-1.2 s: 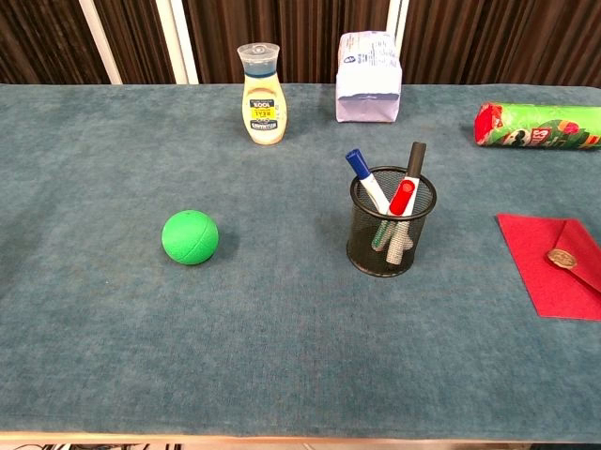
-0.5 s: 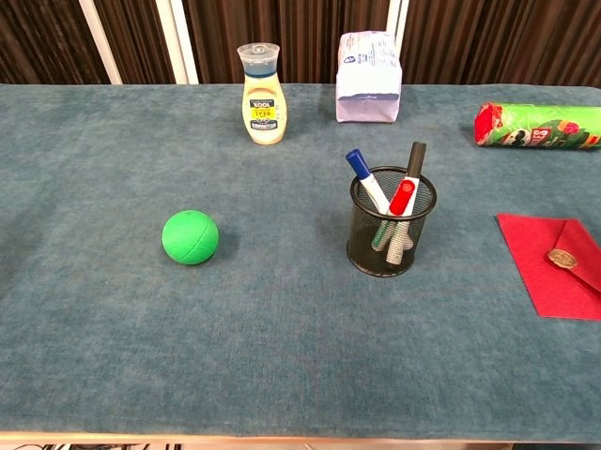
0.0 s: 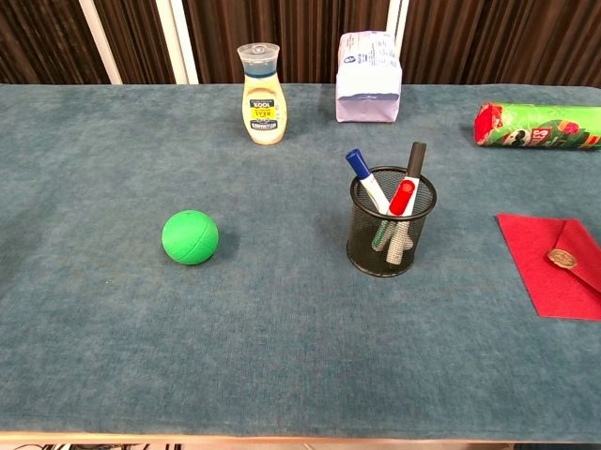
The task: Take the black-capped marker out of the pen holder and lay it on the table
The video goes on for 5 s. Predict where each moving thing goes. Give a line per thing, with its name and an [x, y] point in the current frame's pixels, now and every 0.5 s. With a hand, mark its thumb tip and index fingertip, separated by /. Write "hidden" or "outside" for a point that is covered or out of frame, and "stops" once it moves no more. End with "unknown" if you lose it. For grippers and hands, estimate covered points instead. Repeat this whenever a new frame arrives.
black-capped white marker: [407, 205] [407, 205] [407, 205] [407, 205] [407, 205] [407, 205] [407, 205] [406, 205] [406, 202] [416, 178] [450, 124]
robot hand with orange thumb: outside outside [550, 143]/[525, 112] [471, 160]/[457, 145] [433, 169]/[423, 152] [418, 166]/[410, 150] [412, 171]/[405, 156] [413, 172]/[409, 159] [408, 171]/[408, 159] [419, 145]/[420, 132] [459, 83]/[459, 67]

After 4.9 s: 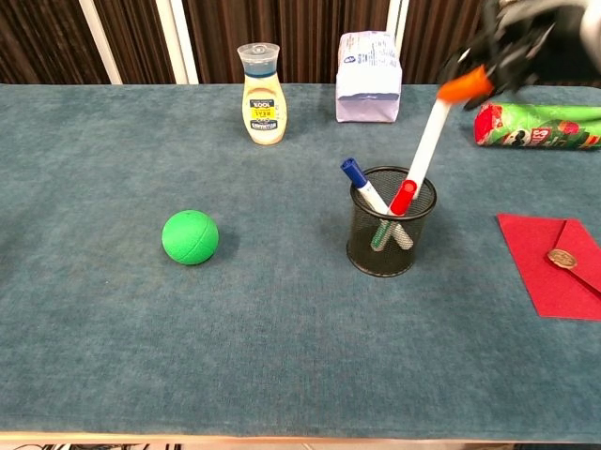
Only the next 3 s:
black-capped white marker: [432, 133] [520, 85] [510, 156] [480, 188] [449, 195] [443, 200] [443, 201]
robot hand with orange thumb: [439, 95]/[440, 80] [537, 37]/[533, 18] [517, 124]/[512, 104] [487, 152]/[481, 118] [465, 143]/[455, 85] [550, 138]/[535, 43] outside

